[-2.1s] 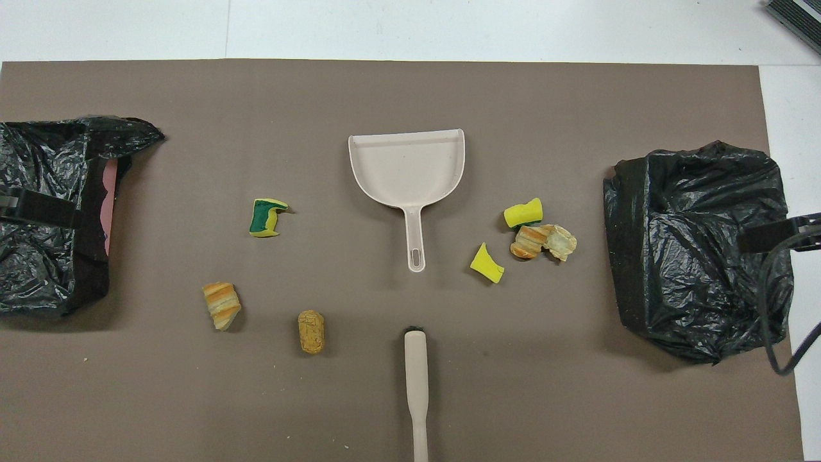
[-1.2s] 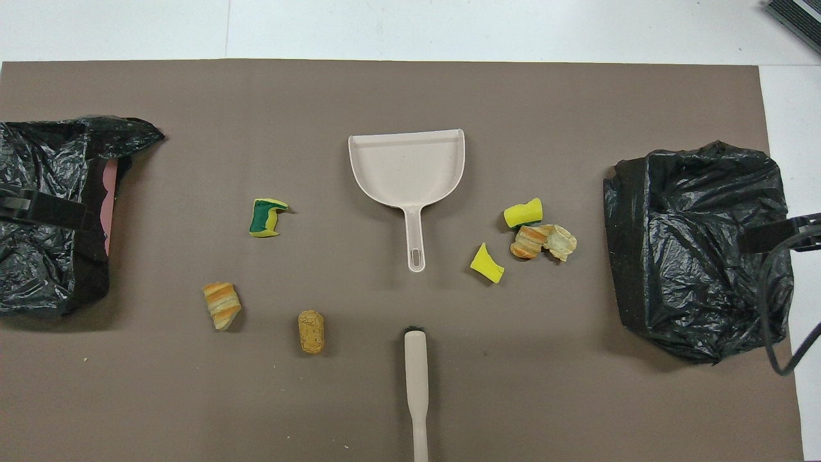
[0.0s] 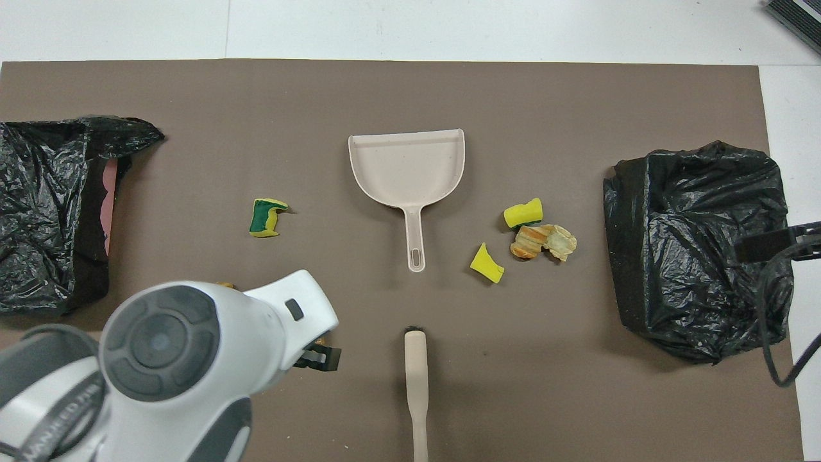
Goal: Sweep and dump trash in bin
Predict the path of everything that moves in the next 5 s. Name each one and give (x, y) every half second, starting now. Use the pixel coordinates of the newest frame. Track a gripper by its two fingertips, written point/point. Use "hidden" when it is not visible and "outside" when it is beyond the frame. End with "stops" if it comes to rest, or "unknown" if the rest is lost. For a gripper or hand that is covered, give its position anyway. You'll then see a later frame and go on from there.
beige hand brush: (417, 395) (417, 395) (417, 395) (417, 395) (416, 396) (407, 394) (356, 353) (267, 277) (220, 235) (232, 242) (237, 265)
green and yellow sponge piece: (267, 217) (267, 217) (267, 217) (267, 217) (267, 217) (267, 217) (267, 217) (267, 217) (267, 217) (282, 231) (296, 249)
robot's left gripper: (317, 353)/(255, 340) (381, 405)/(325, 393) (427, 433)/(375, 426) (439, 440)/(390, 436) (427, 446)/(404, 444) (413, 448)/(399, 447) (360, 387)/(346, 386) (264, 310)/(249, 308) (192, 254)/(179, 249) (213, 271)/(202, 264) (234, 296)/(223, 288)
robot's right gripper: (817, 242)/(743, 251) (815, 248)/(742, 257) (815, 251)/(742, 260) (815, 262)/(742, 271) (815, 264)/(742, 273) (815, 265)/(742, 274) (782, 260)/(711, 271) (598, 230)/(535, 231) (466, 214)/(414, 207) (436, 221)/(389, 220) (431, 225)/(398, 224)

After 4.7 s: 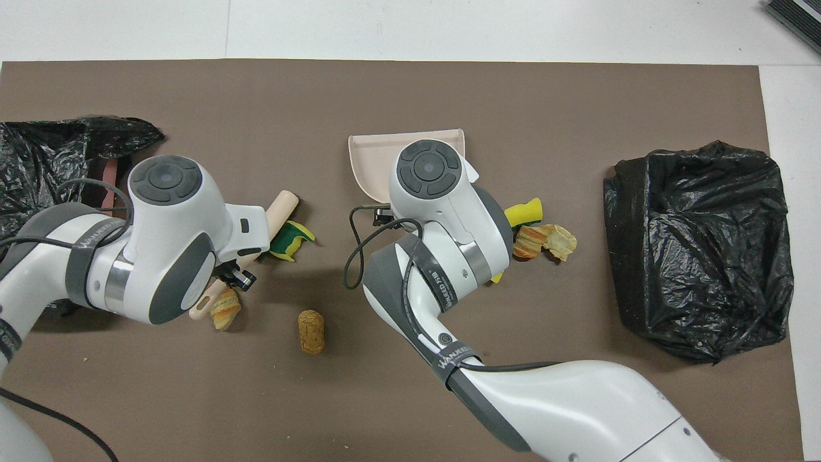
beige dustpan: (408, 182) (410, 182) (403, 185) (409, 239) (408, 289) (388, 313) stops
beige hand brush: (245, 253) (232, 272) (179, 309) (195, 308) (217, 304) (266, 297) (319, 322) (311, 325) (306, 349) (317, 371) (351, 367)
green and yellow sponge piece: (291, 240) (299, 255) (299, 255) (299, 255) (299, 255) (314, 261) (373, 295) (389, 298) (393, 298) (395, 297) (399, 293)
striped bread wedge: (222, 305) (222, 305) (222, 305) (229, 302) (243, 299) (291, 301) hidden (350, 334) (352, 333) (363, 328) (388, 315)
brown nugget: (310, 331) (310, 331) (310, 331) (310, 331) (310, 331) (314, 334) hidden (333, 349) (334, 349) (349, 348) (387, 346)
robot's left gripper: (230, 282)/(219, 275) (216, 302)/(203, 295) (177, 340)/(161, 340) (187, 356)/(172, 360) (217, 329)/(203, 330) (254, 329)/(242, 325) (319, 366)/(307, 359) (311, 354)/(297, 350) (291, 386)/(275, 389) (331, 399)/(318, 403) (371, 390)/(357, 391)
robot's right gripper: (438, 223)/(392, 222) (425, 224)/(405, 224) (447, 225)/(432, 233) (489, 259)/(482, 275) (467, 299)/(463, 316) (451, 319)/(447, 335) stops

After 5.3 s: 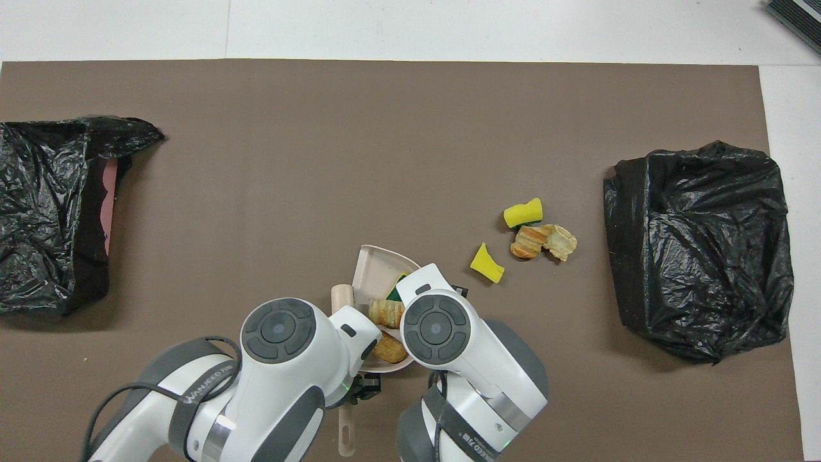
beige dustpan: (387, 313) (415, 284) (550, 251) (697, 252) (769, 259) (756, 262) (751, 261) (743, 263) (733, 263) (735, 268) (739, 273)
beige hand brush: (345, 367) (313, 347) (329, 368) (356, 394) (368, 406) stops
green and yellow sponge piece: (403, 290) (428, 263) (563, 229) (708, 228) (767, 234) (726, 248) (730, 254) hidden hidden hidden hidden
striped bread wedge: (390, 313) (417, 286) (549, 253) (695, 255) (745, 261) (676, 274) (675, 277) (675, 277) hidden hidden hidden
brown nugget: (387, 346) (405, 319) (532, 292) (676, 293) (730, 298) (683, 311) (704, 312) (703, 316) hidden hidden hidden
robot's left gripper: (351, 396)/(336, 398) (321, 378)/(306, 380) (336, 409)/(322, 409) (372, 461)/(358, 461) outside (388, 428)/(346, 428) (296, 302)/(237, 298) (190, 212)/(123, 203) (109, 214)/(30, 195) (101, 210)/(20, 193) (92, 212)/(11, 195)
robot's right gripper: (453, 318)/(449, 334) (476, 298)/(470, 314) (645, 272)/(637, 292) outside outside outside outside outside outside outside outside

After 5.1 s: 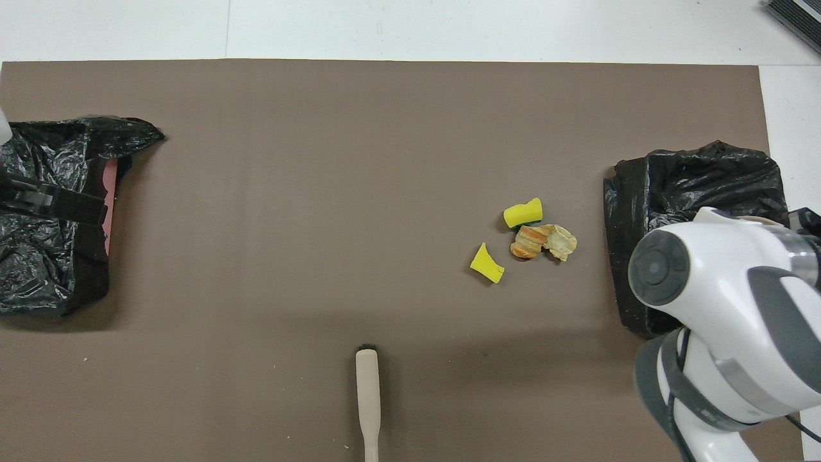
beige dustpan: (739, 273) (736, 269) (631, 254) (514, 225) (413, 198) (372, 178) (366, 184) stops
robot's left gripper: (92, 212)/(11, 195) (88, 211)/(6, 195) (76, 220)/outside (72, 220)/outside (71, 220)/outside (70, 220)/outside (70, 220)/outside (70, 220)/outside (107, 224)/(29, 208) (269, 222)/(206, 215) (362, 230)/(311, 230)
robot's right gripper: outside outside (721, 294)/(706, 313) (547, 282)/(528, 289) (432, 260)/(414, 262) (385, 229)/(369, 230) (380, 233)/(358, 233) (396, 245)/(343, 249) (397, 371)/(340, 386) (396, 447)/(345, 461) (400, 457)/outside

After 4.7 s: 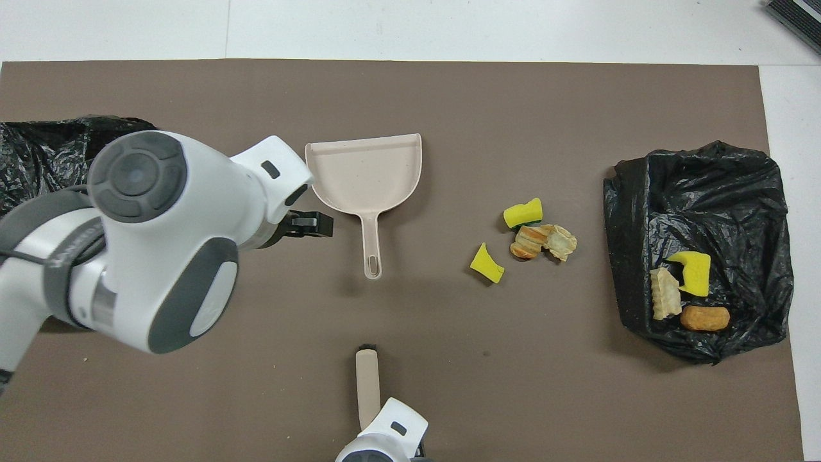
beige dustpan: (366, 187) (366, 187) (365, 188) (364, 185) (363, 187) (369, 219) (386, 256) (396, 270) (393, 272) (389, 274) (377, 274)
beige hand brush: (368, 406) (368, 406) (368, 407) (386, 404) (455, 382) (557, 328) (599, 269) (546, 263) (473, 286) (435, 295) (455, 309)
yellow sponge chunk with green backing: (523, 213) (523, 213) (523, 213) (523, 213) (523, 213) (523, 213) (523, 213) (495, 221) (426, 236) (384, 238) (384, 237)
yellow sponge wedge: (486, 264) (486, 264) (486, 264) (486, 264) (486, 264) (486, 264) (486, 264) (473, 277) (434, 302) (394, 308) (378, 307)
striped croissant piece: (530, 241) (530, 241) (530, 241) (530, 241) (530, 241) (530, 241) (530, 241) (503, 248) (432, 265) (378, 277) (367, 279)
pale bread piece: (559, 241) (559, 241) (559, 241) (559, 241) (559, 241) (559, 241) (558, 241) (528, 252) (453, 273) (399, 278) (395, 279)
robot's left gripper: (315, 228)/(257, 225) (379, 233)/(331, 233) (381, 235)/(344, 235) (370, 230)/(355, 230) (330, 234)/(316, 227) (312, 253)/(304, 239) (334, 290)/(329, 274) (338, 300)/(333, 284) (336, 304)/(331, 288) (329, 300)/(325, 284) (308, 287)/(306, 271)
robot's right gripper: (403, 447)/(353, 460) outside outside outside (468, 435)/(453, 438) (575, 366)/(559, 368) (620, 290)/(605, 293) (575, 286)/(562, 290) (478, 323)/(465, 327) (451, 332)/(438, 336) (467, 366)/(452, 368)

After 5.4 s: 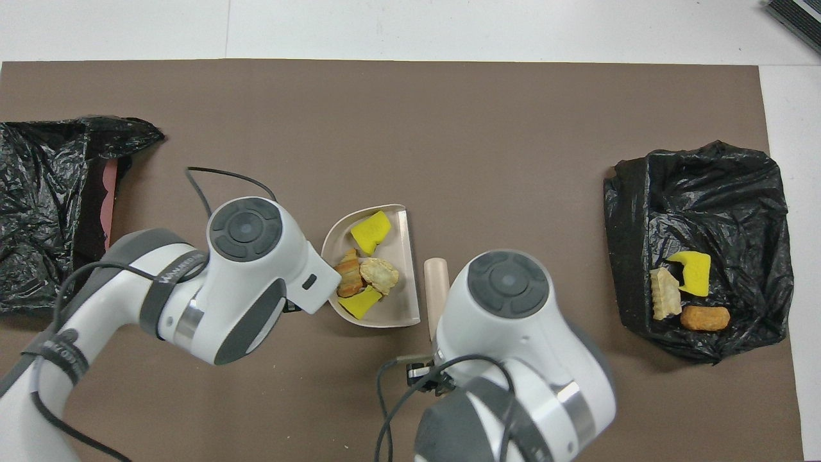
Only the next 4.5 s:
beige dustpan: (362, 268) (166, 259) (119, 248) (44, 227) (4, 221) hidden (5, 216) (36, 211) (167, 199) (295, 190)
beige hand brush: (441, 341) (401, 390) (398, 391) stops
yellow sponge chunk with green backing: (371, 231) (183, 217) (134, 206) (81, 193) hidden (19, 199) (20, 196) hidden hidden (21, 194)
yellow sponge wedge: (361, 302) (162, 302) (121, 290) (77, 276) hidden (3, 273) hidden (3, 271) hidden (3, 271)
striped croissant piece: (350, 273) (153, 263) (108, 254) (59, 240) hidden (3, 228) hidden hidden hidden (4, 223)
pale bread piece: (380, 273) (187, 267) (143, 255) (58, 237) (0, 233) (17, 243) (23, 245) hidden hidden (19, 244)
robot's left gripper: (221, 273)/(221, 255) (67, 273)/(68, 254) outside outside outside outside outside outside (124, 246)/(111, 232) (291, 240)/(275, 233)
robot's right gripper: (444, 425)/(428, 426) (409, 437)/(395, 437) (402, 436)/(389, 436) (412, 431)/(384, 433) (430, 379)/(380, 380) (530, 269)/(475, 270) (683, 218)/(619, 219) outside/(754, 235) outside/(749, 242) (820, 236)/(747, 242)

